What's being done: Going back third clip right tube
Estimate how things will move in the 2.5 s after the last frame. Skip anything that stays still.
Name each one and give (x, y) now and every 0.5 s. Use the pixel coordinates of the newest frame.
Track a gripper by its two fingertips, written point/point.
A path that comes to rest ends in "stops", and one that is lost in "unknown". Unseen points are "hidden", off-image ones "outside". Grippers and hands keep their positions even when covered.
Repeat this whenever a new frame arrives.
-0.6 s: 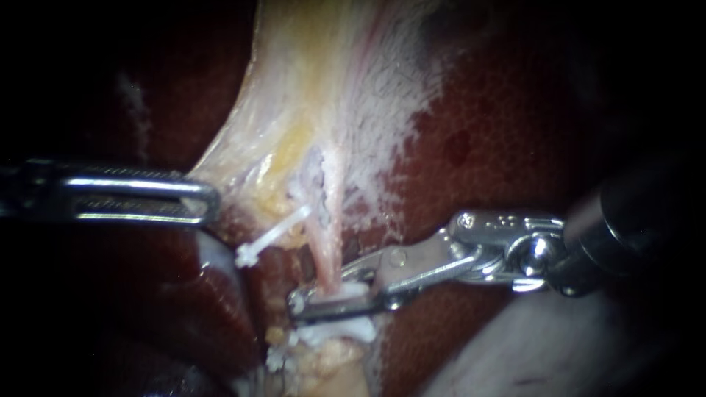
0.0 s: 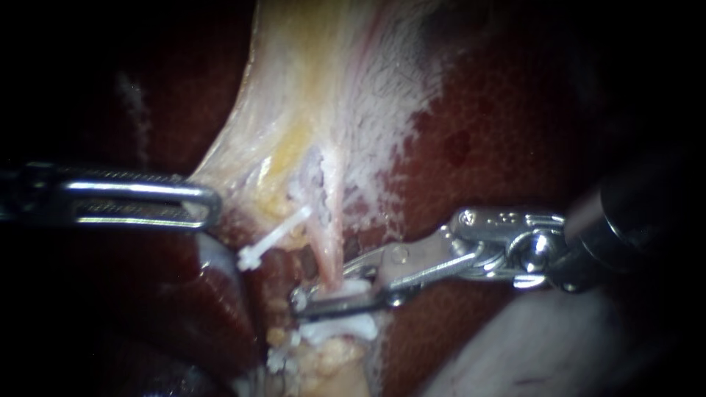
white surgical clip: (331, 293) (330, 284) (330, 274) (330, 271) (332, 269) (335, 266)
left gripper: (215, 196)/(218, 216) (215, 197)/(218, 218) (215, 198)/(218, 219) (215, 198)/(218, 219) (221, 201)/(224, 222) (228, 204)/(231, 224)
right gripper: (297, 296)/(298, 315) (311, 263)/(310, 307) (326, 230)/(323, 299) (373, 197)/(377, 277) (400, 197)/(406, 279) (420, 205)/(427, 288)

